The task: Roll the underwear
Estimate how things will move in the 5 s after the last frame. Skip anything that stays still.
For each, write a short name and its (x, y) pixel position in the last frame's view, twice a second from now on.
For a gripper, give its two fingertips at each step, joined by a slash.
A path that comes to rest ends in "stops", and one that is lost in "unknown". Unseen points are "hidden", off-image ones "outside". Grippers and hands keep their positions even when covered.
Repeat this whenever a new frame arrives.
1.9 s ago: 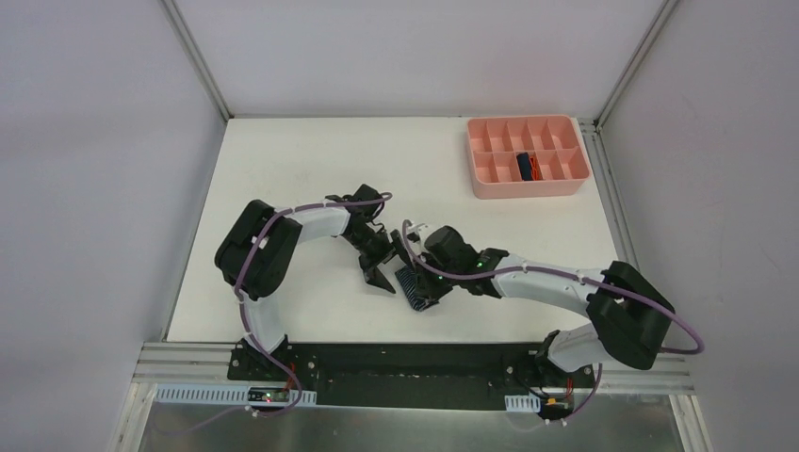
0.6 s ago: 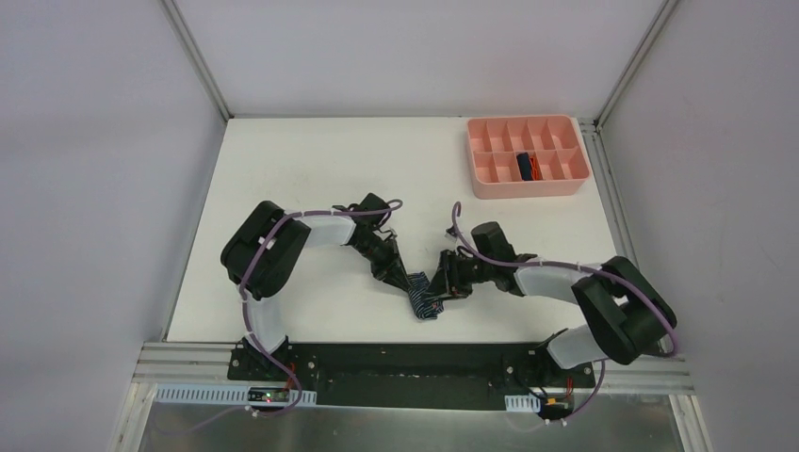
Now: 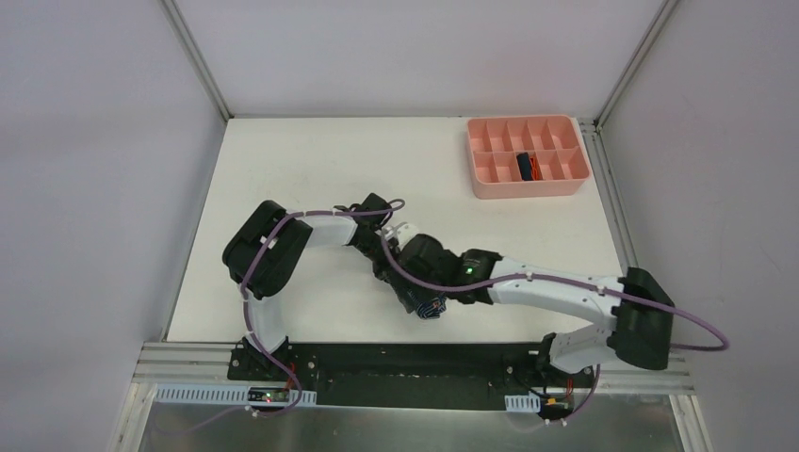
robot's left gripper: (415, 289)/(416, 288) (416, 288)/(418, 287) (412, 290)/(423, 281) (401, 300)/(421, 282) (405, 298)/(423, 283) (412, 294)/(421, 287) stops
robot's right gripper: (402, 297)/(425, 278) (417, 305)/(430, 292) (427, 297)/(433, 294) (421, 298)/(426, 297) (412, 295)/(417, 295) (402, 289)/(423, 291) (425, 286)/(458, 285) (423, 282)/(450, 291) (415, 270)/(435, 284) (410, 269)/(427, 285) (411, 273)/(422, 285)

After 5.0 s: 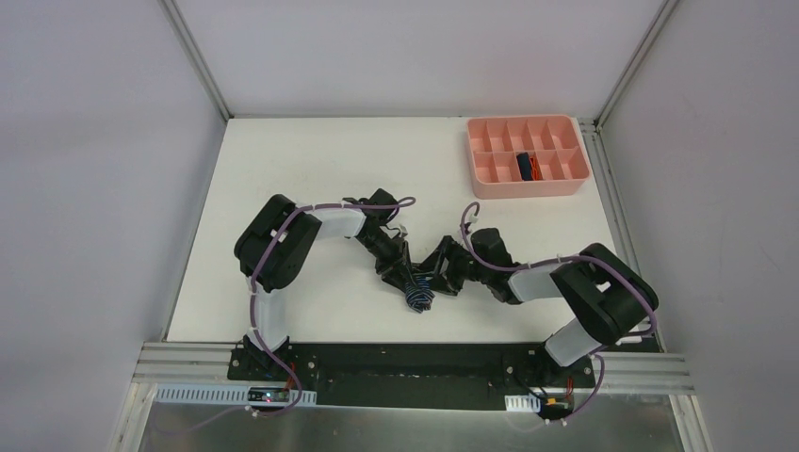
robot's right gripper: (411, 272)/(422, 285) (413, 276)/(421, 284) (413, 279)/(416, 282) (418, 278)/(421, 280) (433, 279)/(435, 280) (434, 280)/(435, 280) (429, 278)/(445, 284) (434, 274)/(457, 286) (431, 274)/(451, 293) (427, 271)/(440, 286) (425, 277)/(433, 286)

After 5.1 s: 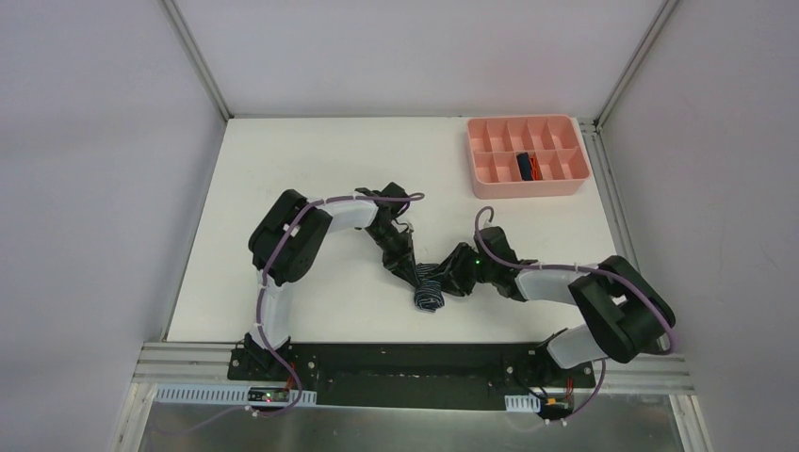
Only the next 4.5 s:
dark striped underwear: (428, 287) (432, 280) (459, 231) (511, 164) (518, 150) (495, 163) (488, 168) (485, 171) stops
robot's left gripper: (420, 285)/(422, 284) (419, 285)/(421, 284) (404, 252)/(406, 250) (401, 250)/(404, 248) (400, 250)/(403, 248) (400, 250)/(402, 248) (399, 250)/(402, 248) (399, 250)/(401, 248) (398, 248)/(400, 246) (392, 240)/(397, 237)
robot's right gripper: (425, 277)/(432, 285) (429, 278)/(430, 279) (450, 232)/(452, 233) (523, 143)/(527, 144) (520, 137)/(524, 137) (491, 152)/(494, 152) (486, 167)/(490, 168) (483, 173)/(489, 174) (477, 148)/(500, 154) (511, 148)/(550, 160)

